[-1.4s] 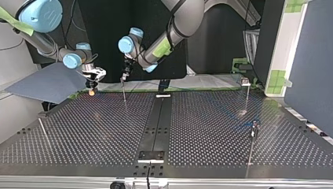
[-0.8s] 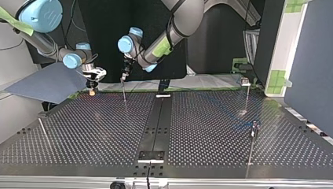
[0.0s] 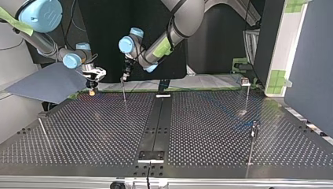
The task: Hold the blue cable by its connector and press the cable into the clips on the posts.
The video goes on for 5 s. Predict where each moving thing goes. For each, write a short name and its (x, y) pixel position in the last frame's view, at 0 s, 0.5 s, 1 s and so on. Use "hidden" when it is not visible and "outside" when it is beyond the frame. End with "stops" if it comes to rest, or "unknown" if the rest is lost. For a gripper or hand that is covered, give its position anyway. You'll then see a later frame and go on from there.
robot's left gripper: (127, 77) (126, 78) (133, 79) (138, 74) (141, 69) (143, 70) (146, 70) (150, 68) (157, 64) (168, 59) (172, 49)
robot's right gripper: (95, 92) (94, 92) (94, 92) (95, 93) (95, 92) (96, 92) (96, 93) (93, 95) (90, 100) (92, 98) (88, 102)

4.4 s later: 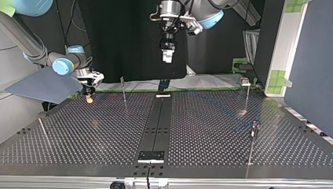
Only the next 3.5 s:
robot's left gripper: (167, 61) (171, 51) (177, 44) stops
robot's right gripper: (92, 98) (89, 101) (86, 105) stops

